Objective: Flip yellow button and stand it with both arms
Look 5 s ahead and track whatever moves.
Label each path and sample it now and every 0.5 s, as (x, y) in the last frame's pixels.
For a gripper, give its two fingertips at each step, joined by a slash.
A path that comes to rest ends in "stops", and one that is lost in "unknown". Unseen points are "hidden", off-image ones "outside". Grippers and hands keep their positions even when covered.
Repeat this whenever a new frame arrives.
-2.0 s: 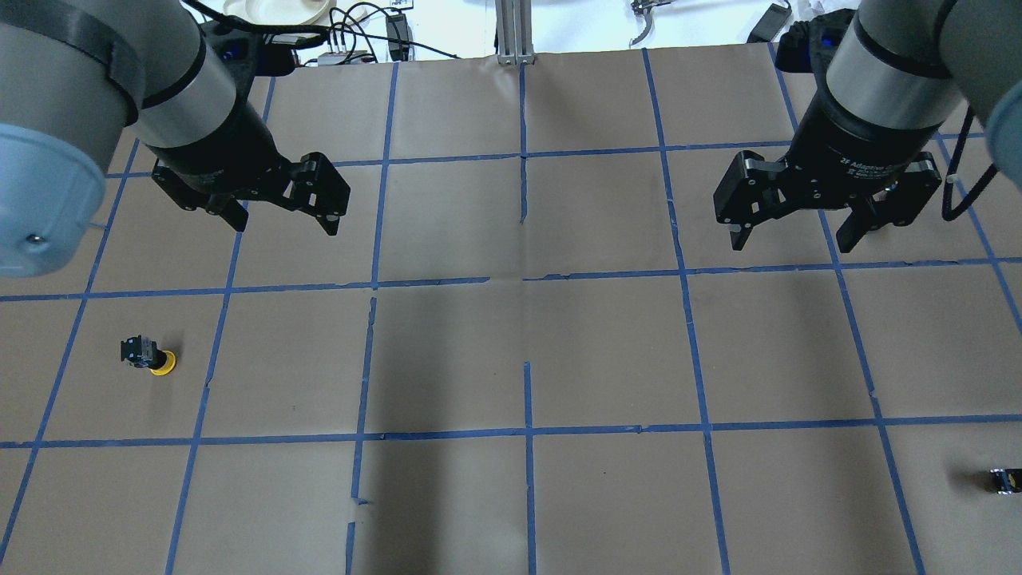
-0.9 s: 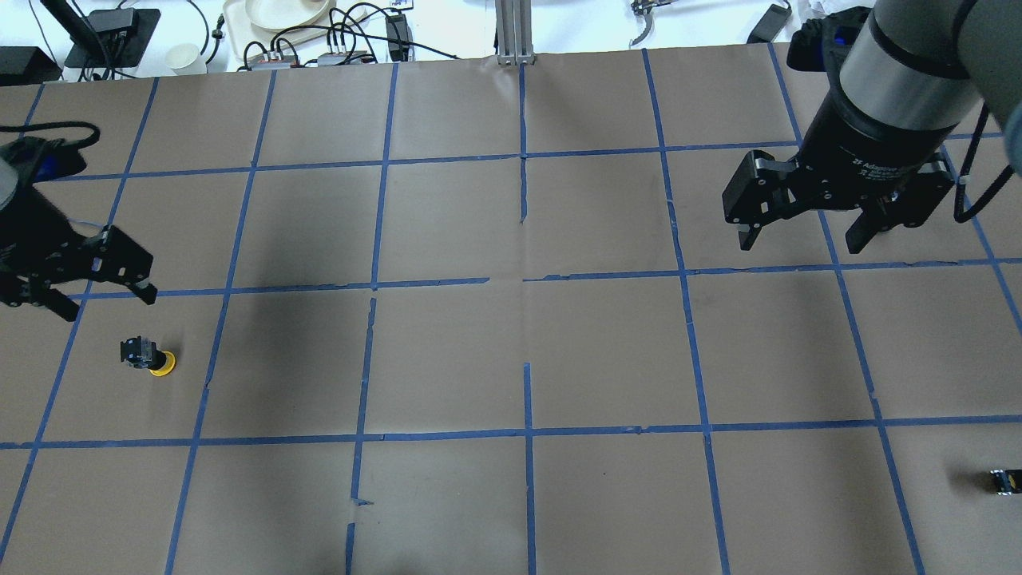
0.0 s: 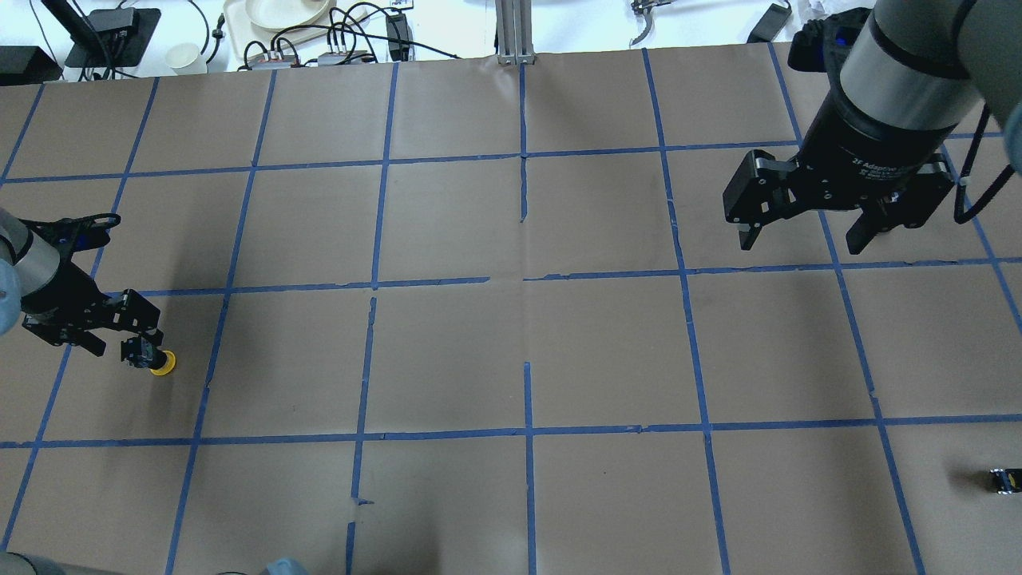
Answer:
yellow push button: (148, 356) (148, 356) (210, 340) (344, 297) (445, 258) (530, 224) (614, 189) (660, 163) (669, 155) stops
robot's left gripper: (105, 351)/(159, 342) (125, 362)/(157, 356) (170, 347)/(189, 343) (333, 308)/(344, 297) (469, 253)/(470, 231) (566, 234)/(559, 206) (605, 213)/(595, 183) (646, 189)/(637, 157) (656, 180)/(646, 147) stops
robot's right gripper: (748, 242)/(846, 246) (748, 244)/(846, 249) (748, 245)/(846, 250) (748, 243)/(846, 250) (782, 230)/(878, 255) (736, 191)/(811, 251) (714, 133)/(762, 219) (698, 88)/(730, 187) (689, 85)/(719, 187) (685, 92)/(713, 188) (682, 121)/(695, 167)

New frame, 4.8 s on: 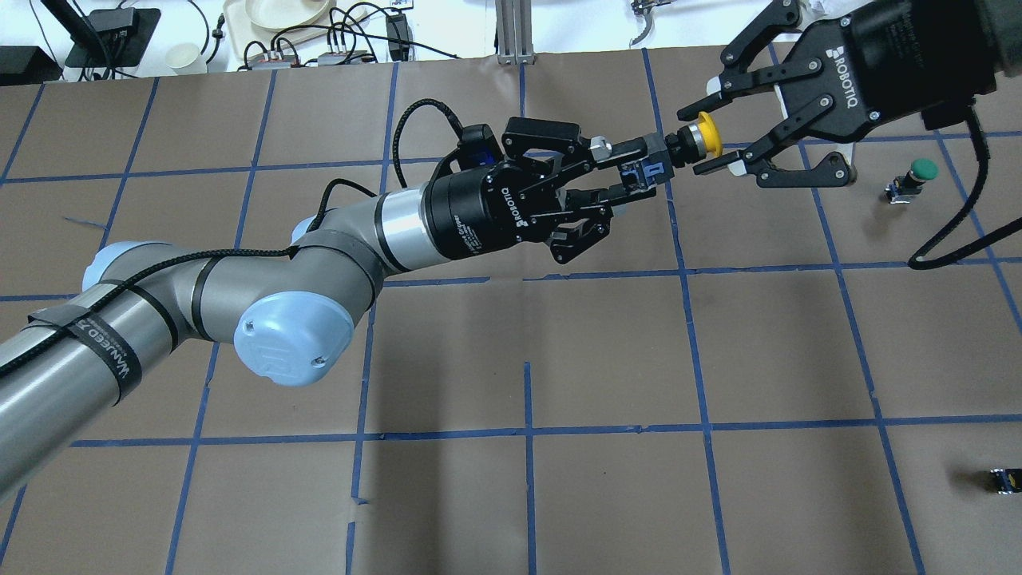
yellow push button: (671, 155) (675, 158) (711, 185) (800, 229) (901, 275) (946, 294) (960, 292) (959, 294) (956, 298) (950, 305) (949, 309)
robot's left gripper: (657, 183)/(648, 150) (656, 190)/(643, 142) (634, 223)/(634, 133) (557, 213)/(608, 145) (372, 218)/(449, 197) (288, 175)/(370, 176) (281, 174)/(365, 174) (256, 161)/(341, 158) (248, 178)/(332, 172) stops
robot's right gripper: (682, 110)/(701, 176) (683, 119)/(696, 165) (707, 137)/(725, 179) (799, 194)/(828, 218) (886, 253)/(913, 252) (939, 285)/(959, 273) (957, 288)/(973, 273) (956, 289)/(971, 276) (954, 295)/(968, 282) (949, 299)/(962, 286) (945, 305)/(963, 287)

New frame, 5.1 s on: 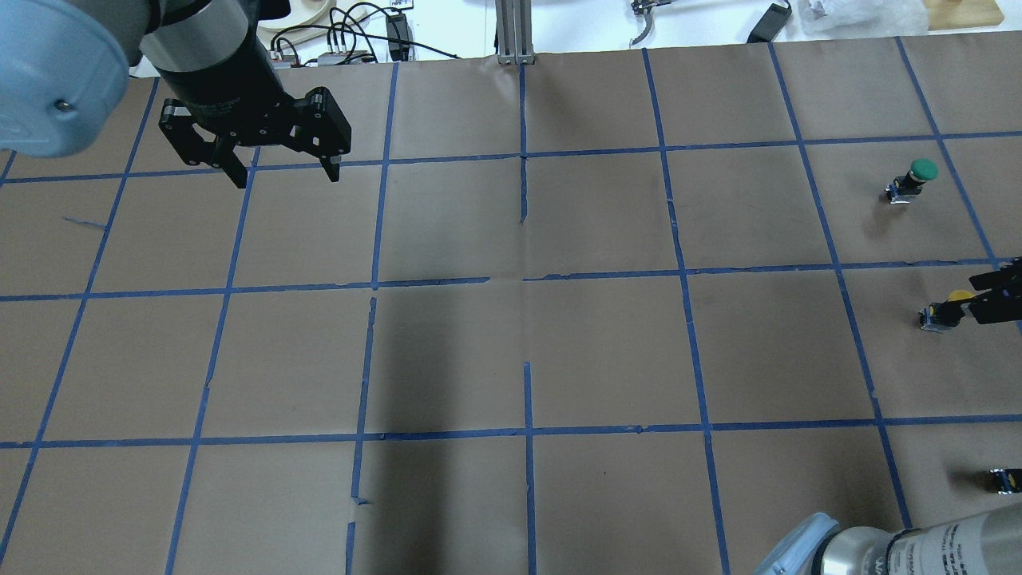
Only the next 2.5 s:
robot's right gripper: (946, 307)/(968, 285) (967, 303)/(1005, 279) (967, 274)/outside (872, 208)/(953, 222) (735, 213)/(829, 227) (725, 238)/(823, 251)

